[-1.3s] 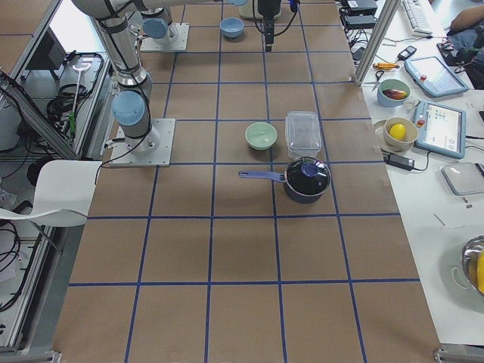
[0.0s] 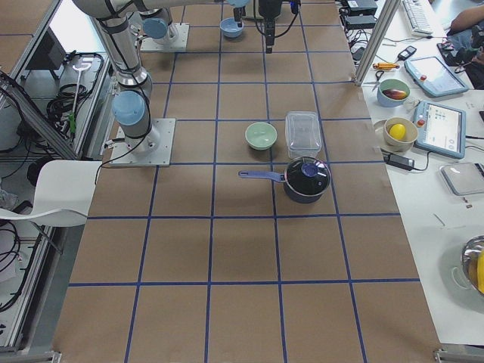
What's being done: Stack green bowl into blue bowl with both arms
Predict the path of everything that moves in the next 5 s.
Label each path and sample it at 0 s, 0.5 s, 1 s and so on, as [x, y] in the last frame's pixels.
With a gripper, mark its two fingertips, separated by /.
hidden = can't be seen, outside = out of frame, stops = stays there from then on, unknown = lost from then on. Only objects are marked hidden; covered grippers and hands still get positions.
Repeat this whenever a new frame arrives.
blue bowl: [231, 28] [232, 28] hidden hidden hidden hidden [252, 34] [259, 43] hidden hidden hidden
green bowl: [261, 136] [261, 136] [261, 136] [261, 136] [261, 136] [261, 136] [261, 137] [262, 135] [268, 119] [273, 104] [273, 86]
left gripper: [240, 26]/[240, 23] [228, 31]/[229, 28] [225, 32]/[226, 30] [227, 30]/[227, 28] [229, 29]/[229, 27] [241, 33]/[241, 31] [252, 41]/[252, 38] [264, 49]/[264, 47] [273, 45]/[273, 42] [282, 41]/[282, 38] outside
right gripper: [269, 53]/[269, 49] [270, 50]/[270, 46] [269, 57]/[269, 53] [266, 71]/[266, 66] [262, 86]/[264, 80] [258, 127]/[259, 121] [255, 153]/[256, 148] [256, 150]/[257, 147] [262, 134]/[263, 131] [268, 119]/[268, 116] [268, 99]/[269, 96]

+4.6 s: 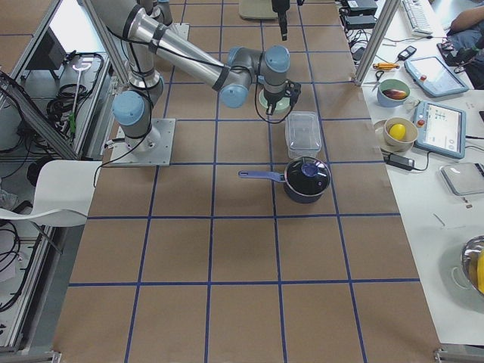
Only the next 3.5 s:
green bowl: [275, 99] [273, 80] [271, 61] [269, 65] [268, 69] stops
right gripper: [269, 114]/[270, 111] [267, 92]/[268, 90] [265, 71]/[266, 69] [266, 69]/[267, 66] [267, 67]/[268, 64] [265, 60]/[266, 56] [259, 47]/[260, 43] [255, 53]/[256, 48]

